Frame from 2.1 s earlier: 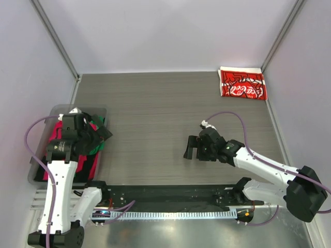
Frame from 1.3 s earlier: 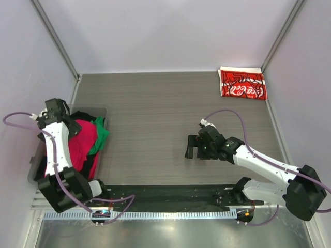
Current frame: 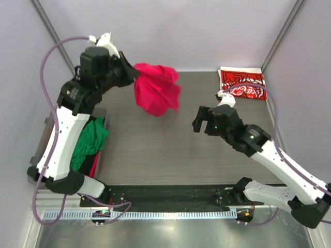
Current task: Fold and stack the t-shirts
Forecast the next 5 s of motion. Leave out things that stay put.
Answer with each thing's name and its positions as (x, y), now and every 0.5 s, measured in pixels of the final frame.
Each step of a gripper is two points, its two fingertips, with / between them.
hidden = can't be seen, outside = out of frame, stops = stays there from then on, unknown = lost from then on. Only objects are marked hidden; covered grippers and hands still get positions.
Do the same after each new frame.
crimson t-shirt: (157, 89) (193, 126) (193, 127) (193, 127) (189, 130) stops
robot's left gripper: (138, 73)/(139, 73) (121, 139)/(139, 134) (149, 131)/(163, 129) (181, 126)/(193, 126) (178, 117)/(178, 117) (112, 147)/(130, 142) (166, 137)/(181, 140) (179, 148)/(192, 154) (181, 148)/(185, 149) (163, 141)/(163, 141) (134, 142)/(134, 142)
robot's right gripper: (194, 123)/(213, 125) (209, 125)/(230, 128) (209, 124)/(225, 131) (219, 133)/(235, 143) (218, 138)/(232, 148) (217, 140)/(230, 151) (217, 134)/(230, 145) (218, 135)/(231, 147) (218, 136)/(231, 147) (217, 134)/(230, 145) (213, 102)/(225, 110)

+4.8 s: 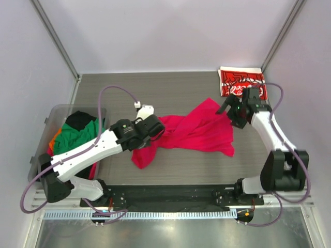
crimson t-shirt: (188, 132) (187, 132) (187, 132) (185, 130) (181, 126) (180, 131) (177, 140) (181, 142) (179, 142) stops
robot's left gripper: (142, 139)/(142, 139) (126, 143)/(126, 143) (125, 144)/(125, 144) (126, 139)/(126, 139) (122, 103)/(122, 103) (101, 88)/(101, 88) (38, 86)/(38, 86) (114, 44)/(114, 44) (121, 116)/(138, 113) (130, 109)/(143, 105) (145, 100)/(153, 97)
robot's right gripper: (217, 113)/(230, 123) (201, 87)/(213, 91) (203, 98)/(212, 99) (206, 100)/(206, 100) (246, 96)/(246, 96) (262, 96)/(262, 96) (319, 111)/(320, 111) (263, 79)/(263, 79) (237, 111)/(256, 118) (209, 125)/(226, 130) (203, 138)/(219, 142)

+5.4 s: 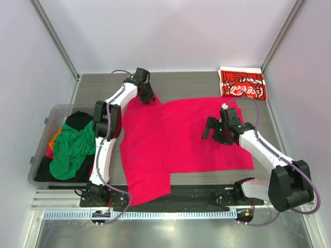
crimson t-shirt: (179, 140) (179, 140) (179, 140) (179, 140) (176, 137) (173, 134) stops
robot's left gripper: (150, 103)/(155, 100) (159, 88)/(166, 84) (151, 111)/(166, 106) (139, 100)/(154, 94) (139, 94)/(152, 89) (133, 88)/(145, 81) (115, 93)/(131, 85) (120, 167)/(138, 162) (127, 191)/(140, 187) (133, 191)/(142, 190) (138, 188)/(138, 188)
robot's right gripper: (203, 137)/(219, 142) (203, 139)/(220, 143) (203, 135)/(220, 140) (201, 135)/(217, 141) (201, 139)/(217, 144) (201, 140)/(217, 145) (211, 127)/(227, 135) (210, 142)/(225, 151) (209, 145)/(224, 154) (209, 146)/(225, 155) (223, 146)/(237, 159)

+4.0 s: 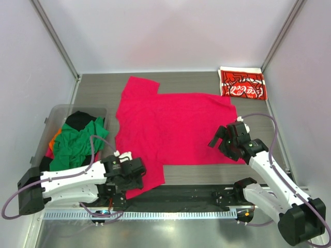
crimson t-shirt: (172, 132) (172, 132) (172, 132) (172, 132) (172, 132) (172, 131) (172, 131) (172, 129) (173, 123) (173, 118) (173, 116)
robot's left gripper: (127, 191)/(140, 187) (133, 191)/(142, 190) (138, 188)/(138, 188) (138, 184)/(138, 184) (137, 183)/(137, 183) (138, 180)/(138, 180) (137, 180)/(137, 180) (137, 172)/(137, 172) (137, 140)/(137, 140) (138, 117)/(138, 117) (135, 112)/(135, 112)
robot's right gripper: (209, 145)/(224, 154) (209, 146)/(225, 155) (223, 146)/(237, 159) (235, 150)/(243, 164) (234, 159)/(237, 163) (230, 153)/(236, 163) (231, 157)/(234, 162) (232, 159)/(232, 159) (232, 144)/(232, 145) (230, 128)/(230, 128) (230, 123)/(230, 123)

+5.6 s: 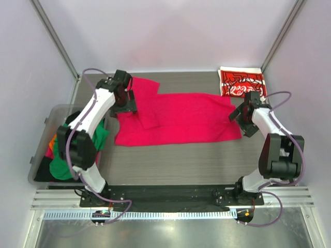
crimson t-shirt: (173, 116) (173, 116) (173, 116) (173, 116) (174, 121) (174, 129) (175, 135) stops
robot's left gripper: (119, 117)/(133, 114) (120, 143)/(133, 136) (117, 146)/(129, 139) (118, 145)/(128, 139) (125, 131)/(125, 131) (120, 146)/(120, 146) (119, 164)/(125, 158) (113, 121)/(129, 112) (121, 93)/(132, 88) (131, 93)/(134, 91) (133, 91)/(133, 91)
robot's right gripper: (232, 122)/(244, 134) (232, 137)/(242, 147) (235, 135)/(236, 137) (236, 136)/(236, 136) (237, 131)/(237, 131) (243, 141)/(243, 141) (241, 148)/(247, 160) (233, 123)/(244, 138) (214, 121)/(229, 131) (212, 123)/(226, 132) (222, 105)/(233, 112)

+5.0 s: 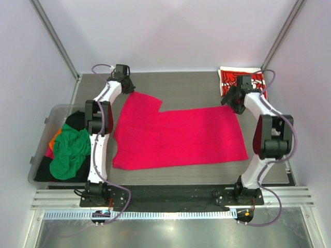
crimson t-shirt: (175, 136) (175, 136) (175, 136) (175, 136) (175, 136) (176, 137) (178, 142) (179, 144) stops
robot's left gripper: (133, 91)/(133, 91) (134, 94)/(134, 94) (134, 94)/(134, 94) (134, 94)/(134, 94) (130, 95)/(130, 95) (127, 105)/(127, 105) (121, 122)/(121, 122) (118, 136)/(118, 136) (114, 146)/(114, 146) (116, 155)/(119, 153) (116, 154)/(125, 147)
robot's right gripper: (223, 105)/(234, 111) (228, 102)/(234, 105) (229, 104)/(232, 106) (229, 105)/(229, 105) (229, 105)/(229, 105) (233, 113)/(233, 113) (241, 120)/(241, 120) (241, 127)/(241, 127) (244, 131)/(244, 131) (244, 133)/(244, 134) (235, 121)/(247, 130)

